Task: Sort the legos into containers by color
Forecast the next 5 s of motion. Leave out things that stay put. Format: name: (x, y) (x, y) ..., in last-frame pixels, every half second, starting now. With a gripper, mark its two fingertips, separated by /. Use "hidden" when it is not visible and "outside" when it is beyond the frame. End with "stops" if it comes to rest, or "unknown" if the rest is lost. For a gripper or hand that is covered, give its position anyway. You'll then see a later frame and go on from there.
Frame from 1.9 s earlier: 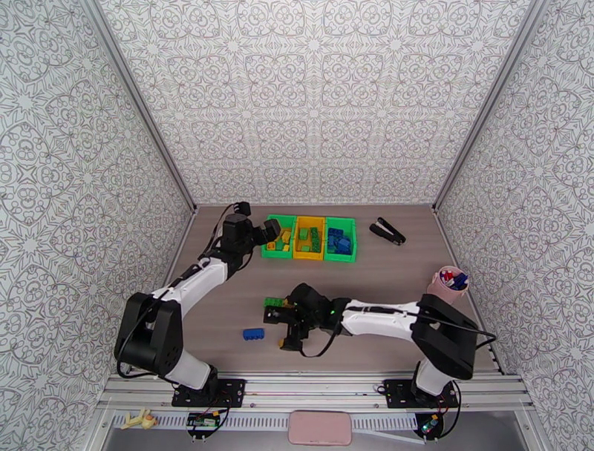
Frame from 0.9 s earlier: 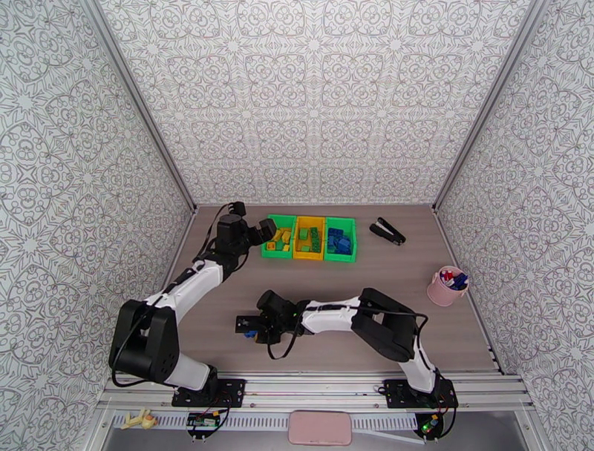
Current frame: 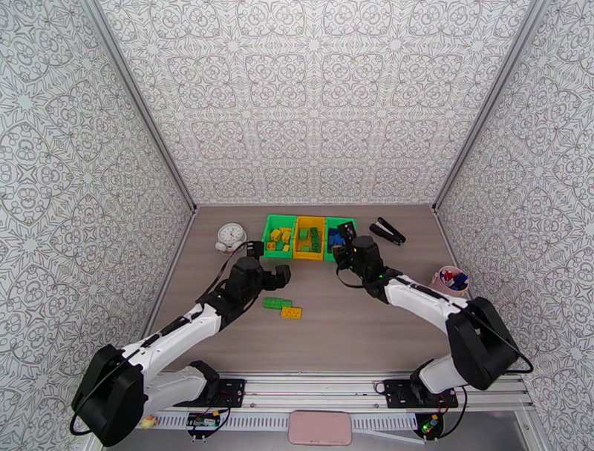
blue lego brick: (339, 240) (339, 228) hidden (337, 235) stops
yellow lego brick: (291, 313) (291, 313) (291, 313) hidden hidden hidden hidden hidden hidden hidden (275, 244)
left gripper: (254, 264)/(284, 270) (259, 278)/(289, 283) (270, 294)/(296, 305) (282, 301)/(301, 314) (286, 303)/(301, 315) (288, 304)/(300, 316) (289, 299)/(298, 310) (284, 270)/(295, 277) (279, 241)/(292, 244) (270, 223)/(290, 224) (253, 218)/(280, 220)
right gripper: (336, 248)/(343, 236) (335, 235)/(345, 226) (334, 232)/(350, 228) (341, 241)/(365, 233) (343, 245)/(369, 235) (343, 248)/(369, 237) (341, 252)/(367, 240) (332, 262)/(355, 246) (322, 271)/(344, 253) (312, 282)/(331, 261) (297, 303)/(310, 276)

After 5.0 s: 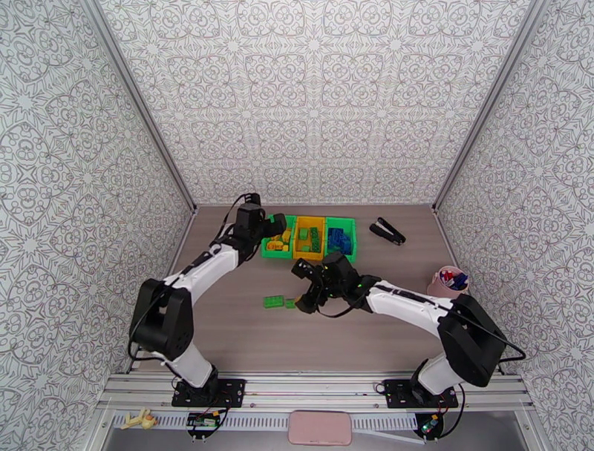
small green lego brick: (291, 303) (291, 303) hidden hidden hidden (306, 271) (310, 237) (307, 238) (304, 243) stops
left gripper: (253, 218)/(280, 220) (226, 243)/(252, 248) (221, 245)/(248, 249) (221, 247)/(248, 251) (220, 246)/(249, 250) (232, 254)/(262, 259) (250, 265)/(277, 271) (254, 276)/(279, 281) (262, 296)/(287, 295) (265, 300)/(285, 299) (266, 290)/(287, 289)
right gripper: (297, 303)/(310, 276) (291, 313)/(294, 289) (291, 310)/(292, 296) (291, 308)/(291, 298) (297, 308)/(299, 297) (305, 277)/(309, 266) (308, 243)/(314, 233) (307, 243)/(314, 232) (308, 249)/(323, 231) (313, 260)/(332, 239) (316, 265)/(340, 246)

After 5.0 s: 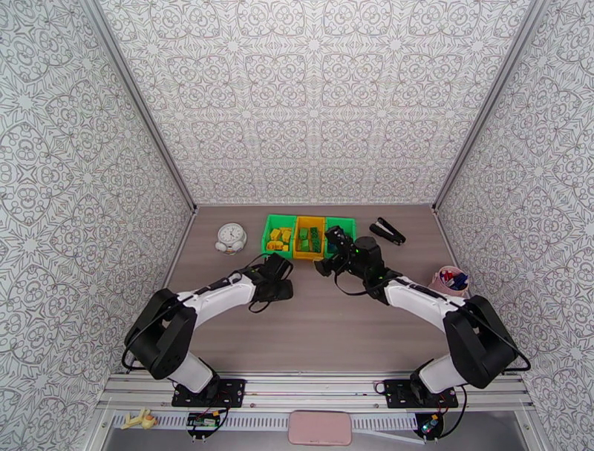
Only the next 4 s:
left gripper: (266, 290)/(287, 289) (286, 248)/(306, 248) (291, 230)/(312, 232) (287, 229)/(309, 231) (253, 245)/(280, 246) (220, 261)/(252, 261) (199, 269)/(235, 268) (199, 263)/(234, 262) (199, 260)/(234, 259)
right gripper: (316, 265)/(340, 246) (322, 267)/(349, 249) (326, 267)/(356, 251) (330, 265)/(362, 251) (350, 264)/(384, 255) (370, 263)/(406, 259) (382, 262)/(419, 261) stops

